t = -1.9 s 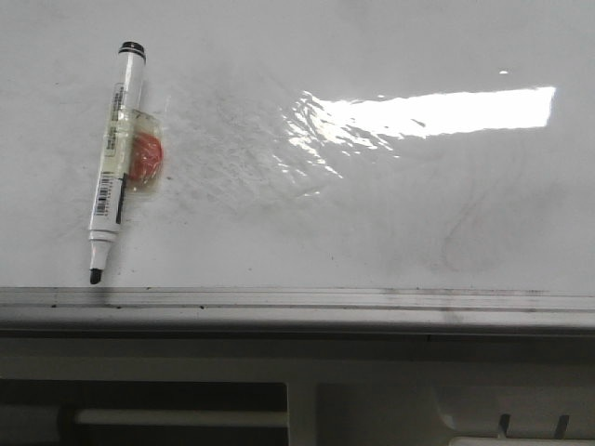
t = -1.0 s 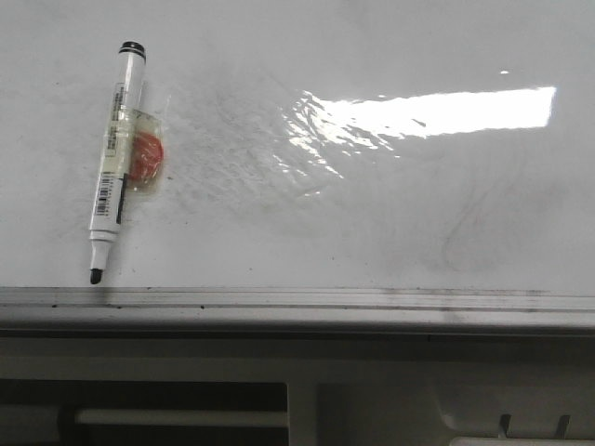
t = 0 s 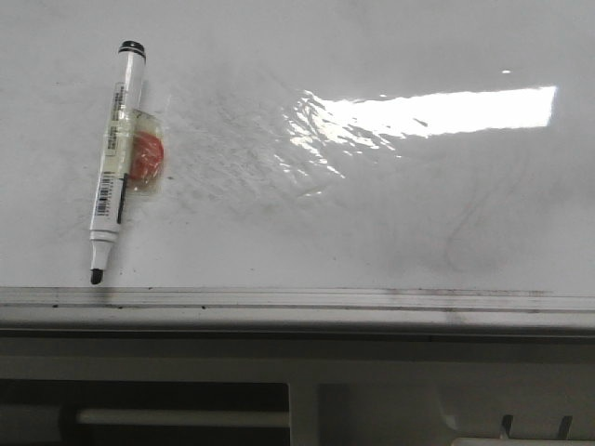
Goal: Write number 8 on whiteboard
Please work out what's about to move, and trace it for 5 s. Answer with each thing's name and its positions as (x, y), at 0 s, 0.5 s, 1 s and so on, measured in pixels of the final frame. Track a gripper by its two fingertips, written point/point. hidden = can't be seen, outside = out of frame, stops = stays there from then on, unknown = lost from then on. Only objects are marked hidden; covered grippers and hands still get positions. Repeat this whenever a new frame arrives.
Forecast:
white marker with taped red magnet: (121, 157) (121, 157) (124, 154) (168, 141) (248, 135) (291, 143) (324, 137) (321, 100) hidden (414, 1) (421, 9)
left gripper: outside (24, 186)/(2, 172) (96, 213)/(67, 196) (149, 237)/(124, 214) (191, 277)/(168, 225) (226, 296)/(201, 227) (257, 300)/(229, 219) (264, 267)/(229, 190) outside outside outside
right gripper: outside outside outside outside outside outside (266, 144)/(311, 155) (282, 88)/(325, 102) outside outside outside

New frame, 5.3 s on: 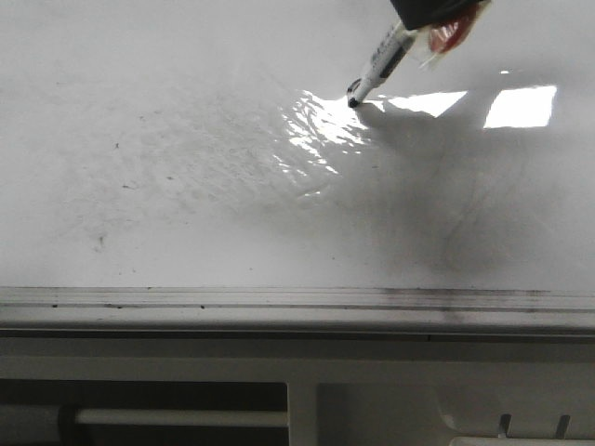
white marker with taped red magnet: (425, 14) (458, 29) (482, 35) (471, 2) (474, 20) (476, 39) (479, 58) (398, 67) (370, 107) (321, 94) (272, 82)
left gripper: outside outside outside outside outside outside (400, 255)/(358, 200) (381, 281)/(355, 214) (365, 327)/(338, 258) (342, 235)/(308, 222) (319, 142)/(278, 186)
right gripper: (403, 17)/(428, 17) (433, 29)/(459, 31) (457, 39)/(483, 43) outside outside outside (456, 42)/(497, 48) (358, 54)/(405, 60) (302, 84)/(358, 88) outside outside

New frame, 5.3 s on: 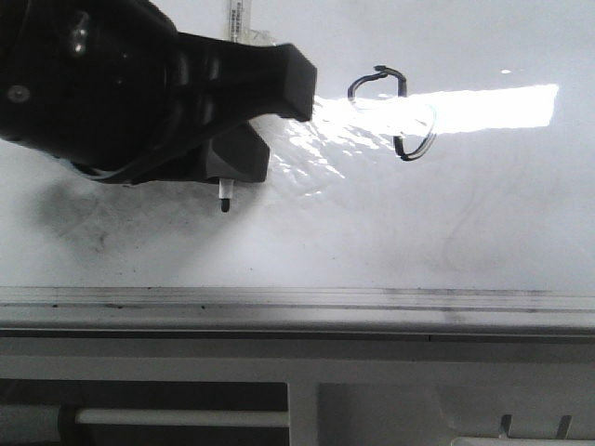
white marker with taped red magnet: (242, 74) (238, 87) (234, 100) (230, 113) stops
left gripper: (305, 85)/(260, 164) (307, 76)/(267, 162) (309, 67)/(274, 160) (311, 58)/(281, 158) outside outside outside outside outside outside outside

